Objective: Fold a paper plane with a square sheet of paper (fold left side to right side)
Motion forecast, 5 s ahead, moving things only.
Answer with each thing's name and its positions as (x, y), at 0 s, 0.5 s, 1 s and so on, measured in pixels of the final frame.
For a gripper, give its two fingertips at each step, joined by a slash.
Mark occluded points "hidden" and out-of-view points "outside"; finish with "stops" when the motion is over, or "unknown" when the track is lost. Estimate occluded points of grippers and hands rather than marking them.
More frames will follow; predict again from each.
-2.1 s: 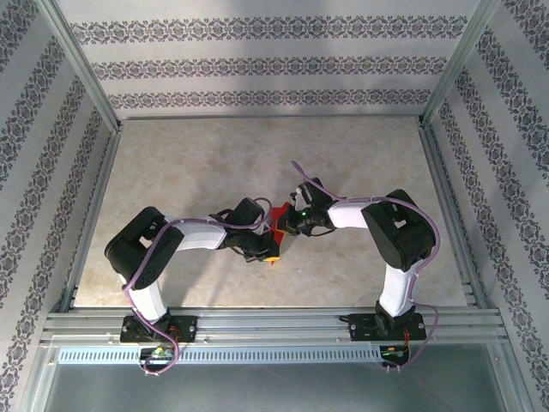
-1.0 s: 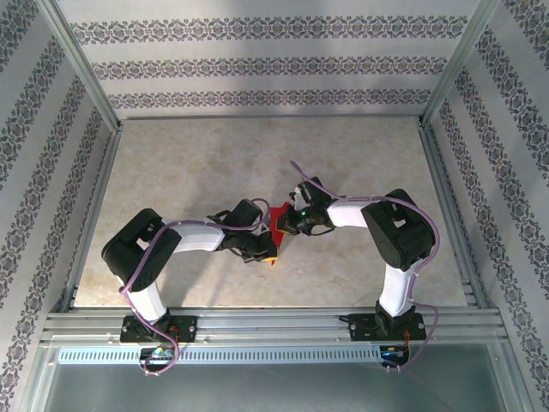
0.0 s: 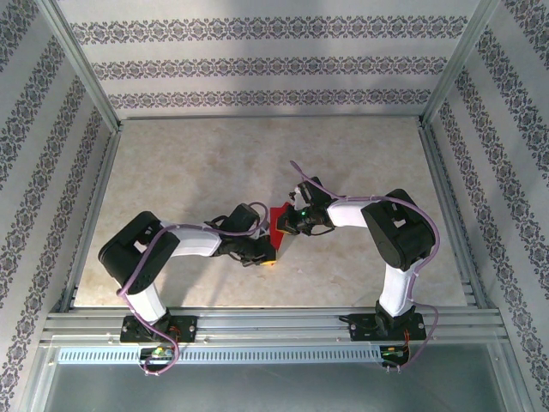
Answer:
robot's left gripper: (276, 261)/(277, 261) (271, 263)/(271, 263) (281, 254)/(282, 253) (285, 250)/(285, 250) (281, 253)/(281, 253) (276, 257)/(277, 257) (274, 259)/(275, 259) (273, 264)/(273, 264) (265, 248)/(270, 249) (228, 212)/(244, 211) (214, 214)/(232, 213)
robot's right gripper: (278, 229)/(278, 229) (278, 229)/(278, 229) (278, 229)/(278, 229) (278, 229)/(278, 229) (278, 229)/(278, 229) (278, 229)/(278, 229) (278, 230)/(278, 230) (278, 229)/(278, 230) (283, 215)/(290, 217) (289, 209)/(307, 215) (277, 209)/(295, 216)

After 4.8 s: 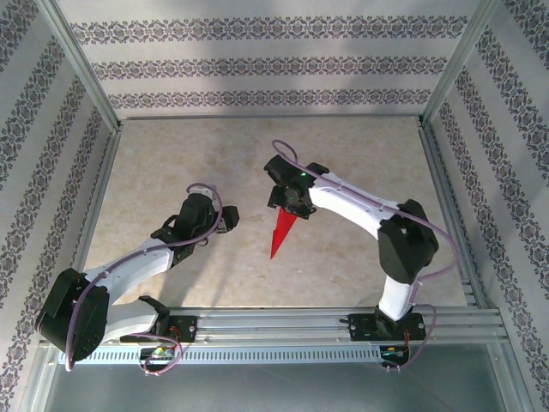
red paper plane: (285, 221) (284, 221) (284, 221) (281, 217) (275, 207) (269, 198) (262, 203) (267, 210) (270, 215) stops
robot's left gripper: (216, 213)/(234, 211) (212, 213)/(231, 212) (212, 213)/(231, 212) (207, 212)/(228, 209) (198, 208)/(220, 201) (196, 206)/(218, 198) (196, 206)/(218, 197) (200, 209)/(221, 201) (215, 211)/(232, 204) (218, 209)/(235, 202) (198, 199)/(219, 192)
robot's right gripper: (278, 204)/(299, 211) (280, 214)/(295, 220) (288, 223)/(293, 225) (297, 209)/(298, 209) (314, 195)/(315, 195) (287, 187)/(287, 187) (268, 204)/(268, 204) (273, 214)/(273, 214) (275, 214)/(278, 216) (285, 211)/(295, 215) (270, 214)/(281, 215)

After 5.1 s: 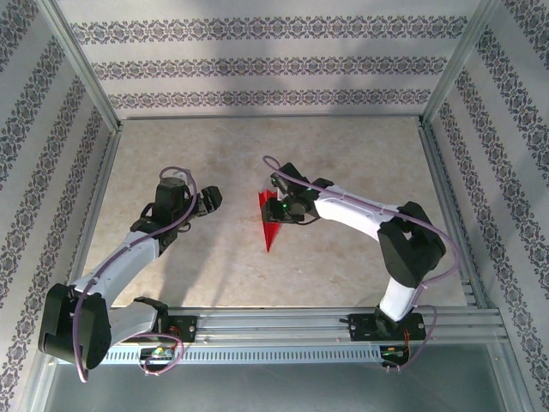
red paper plane: (270, 215) (270, 215) (270, 215) (271, 215) (269, 215) (269, 217) (284, 193) (292, 169) (293, 171) stops
robot's left gripper: (195, 200)/(217, 193) (189, 203)/(212, 197) (188, 203)/(212, 198) (188, 205)/(211, 199) (188, 205)/(211, 200) (188, 205)/(212, 200) (185, 205)/(210, 200) stops
robot's right gripper: (267, 217)/(278, 217) (265, 222)/(274, 222) (266, 224)/(274, 224) (267, 226)/(272, 226) (267, 228)/(271, 228) (269, 230)/(271, 230) (284, 211)/(285, 211) (295, 181)/(295, 181) (294, 185)/(294, 185) (293, 186)/(294, 186) (292, 189)/(296, 189)

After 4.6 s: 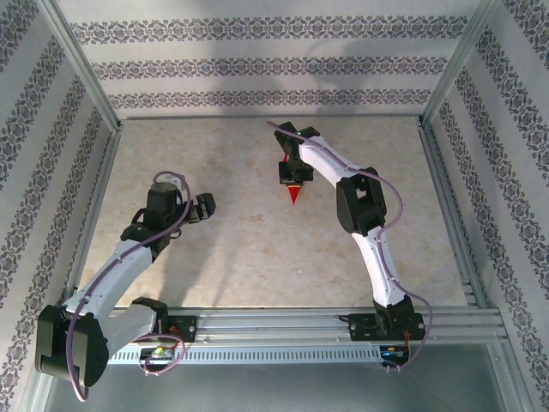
robot's left gripper: (182, 205)/(209, 200) (184, 206)/(211, 201) (184, 206)/(211, 201) (184, 206)/(211, 200) (184, 204)/(211, 198) (182, 198)/(210, 192) (173, 190)/(202, 183) (162, 186)/(192, 178) (156, 186)/(188, 177) (156, 186)/(188, 177) (156, 192)/(188, 185)
robot's right gripper: (293, 186)/(294, 186) (292, 189)/(296, 189) (289, 188)/(299, 189) (289, 188)/(300, 189) (290, 188)/(300, 188) (287, 182)/(301, 182) (298, 180)/(319, 179) (326, 187)/(359, 186) (352, 197)/(386, 197) (362, 201)/(396, 204) (367, 204)/(399, 208)

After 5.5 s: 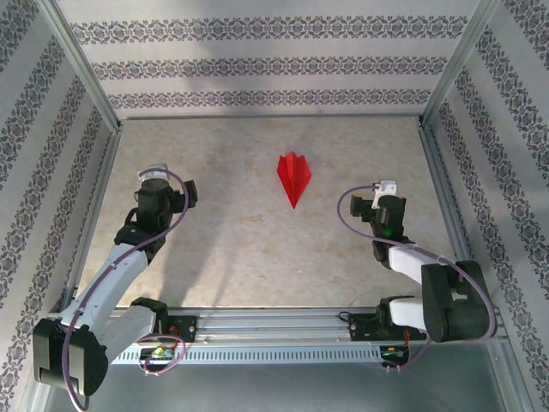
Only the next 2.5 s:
robot's left gripper: (154, 189)/(186, 183) (151, 188)/(184, 184) (153, 193)/(185, 191) (158, 193)/(189, 192) (166, 200)/(196, 202) (159, 184)/(188, 184)

